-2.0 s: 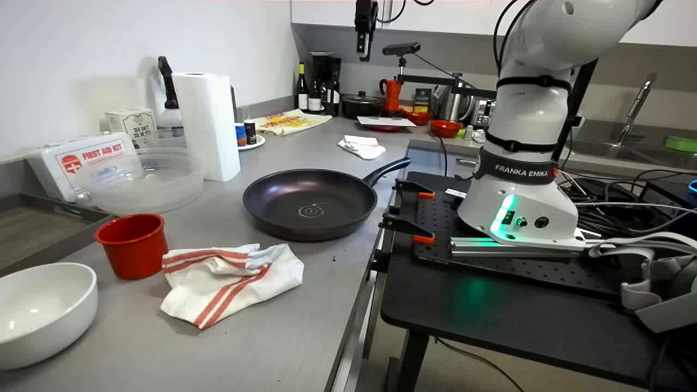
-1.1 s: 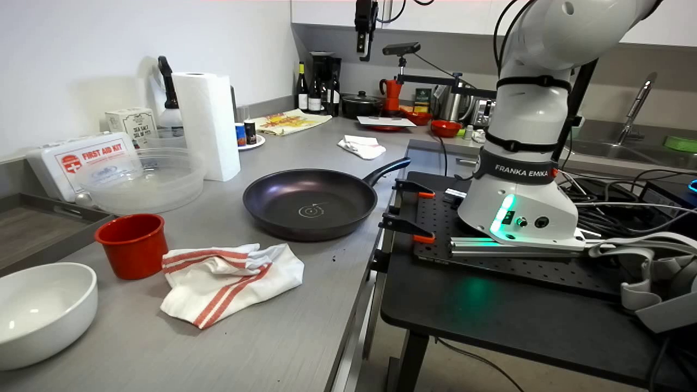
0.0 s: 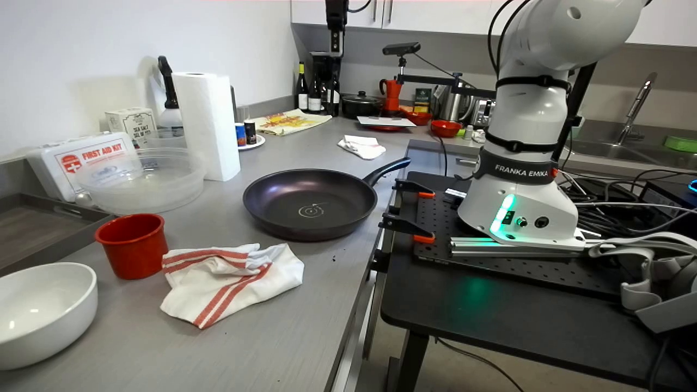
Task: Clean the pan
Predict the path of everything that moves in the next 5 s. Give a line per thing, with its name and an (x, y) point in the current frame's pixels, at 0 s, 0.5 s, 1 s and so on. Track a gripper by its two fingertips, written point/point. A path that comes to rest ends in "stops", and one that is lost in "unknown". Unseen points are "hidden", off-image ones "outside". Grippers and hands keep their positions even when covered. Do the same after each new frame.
white towel with red stripes: (229, 281) (229, 281) (229, 281) (229, 281) (229, 281) (229, 281) (229, 281) (230, 281) (232, 280) (235, 274) (231, 262)
gripper: (337, 58)/(334, 58) (310, 70)/(307, 75) (287, 91)/(282, 102) (270, 119)/(268, 138) (249, 161)/(248, 187) (229, 211)/(227, 245) (216, 243)/(211, 279) (218, 258)/(211, 294) (232, 261)/(227, 297) (235, 267)/(232, 284) (228, 261)/(227, 267)

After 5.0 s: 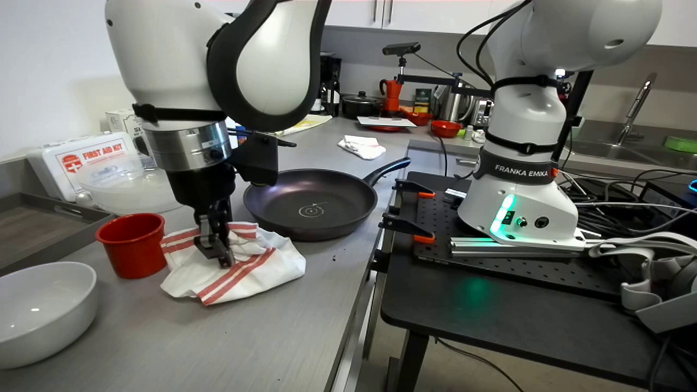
white towel with red stripes: (231, 262) (235, 240) (251, 187) (266, 142) (278, 126) (288, 129) (292, 144) (295, 165) (288, 185) (285, 196) (277, 207)
gripper: (228, 261)/(227, 267) (231, 234)/(230, 239) (247, 177)/(245, 181) (259, 122)/(255, 124) (276, 102)/(273, 103) (287, 110)/(283, 110) (285, 131)/(281, 132) (289, 153)/(286, 154) (282, 185)/(278, 187) (272, 206)/(269, 208) (261, 217)/(258, 219)

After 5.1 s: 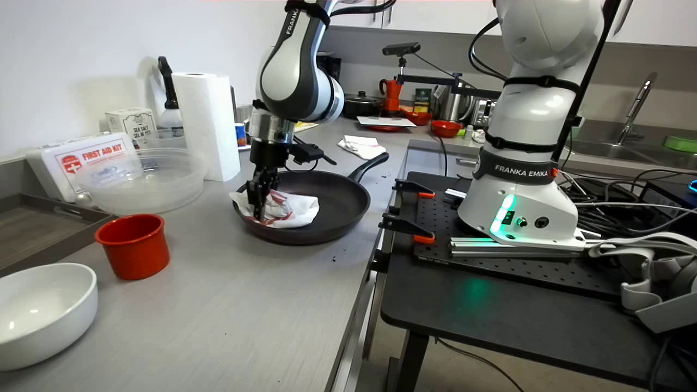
white towel with red stripes: (276, 208) (283, 217) (275, 217) (266, 216) (251, 199) (250, 167) (272, 155) (293, 168) (313, 181) (322, 192) (317, 200)
gripper: (260, 220)/(257, 221) (271, 236)/(269, 237) (276, 237)/(274, 238) (268, 230)/(267, 231) (254, 208)/(255, 210) (240, 149)/(237, 150) (268, 136)/(265, 137) (294, 159)/(291, 161) (316, 171)/(314, 174) (316, 185)/(315, 189) (309, 198)/(308, 201)

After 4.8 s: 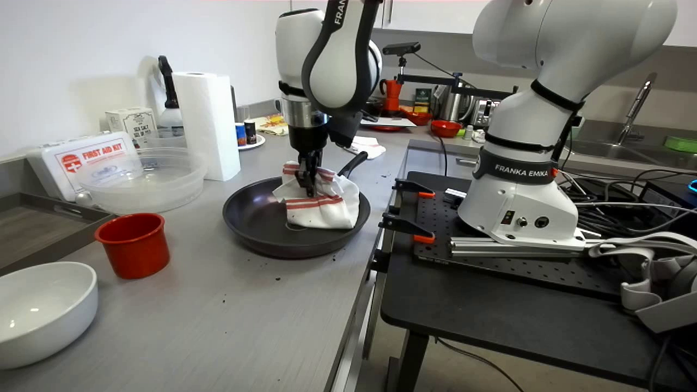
white towel with red stripes: (319, 199) (314, 200) (314, 201) (314, 202) (318, 204) (327, 216) (322, 221) (307, 223) (292, 236) (259, 244) (225, 252)
gripper: (312, 194)/(311, 198) (306, 198)/(304, 201) (303, 201)/(300, 204) (302, 202)/(300, 204) (310, 208)/(308, 211) (325, 225)/(325, 228) (318, 235)/(319, 238) (300, 231)/(301, 234) (288, 237)/(290, 241) (257, 242)/(260, 247) (226, 240)/(229, 247)

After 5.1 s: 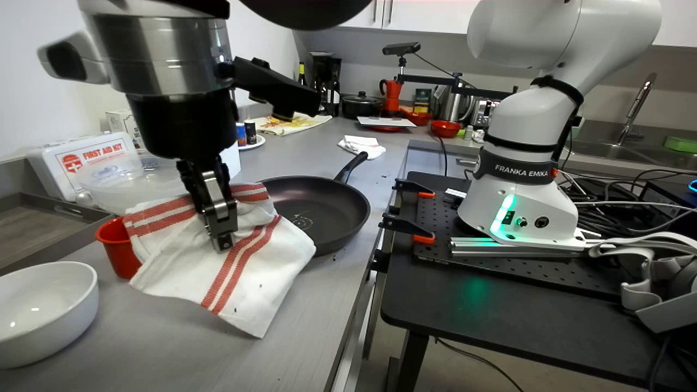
white towel with red stripes: (220, 253) (193, 270) (153, 288) (124, 316) (151, 326) (178, 336) (202, 345) (208, 347) stops
gripper: (223, 242)/(226, 248) (201, 255)/(204, 262) (160, 274)/(164, 282) (135, 297)/(139, 306) (147, 307)/(150, 314) (181, 327)/(184, 333) (216, 348)/(219, 354) (219, 342)/(227, 360) (216, 323)/(234, 362) (213, 306)/(234, 349) (208, 284)/(232, 332)

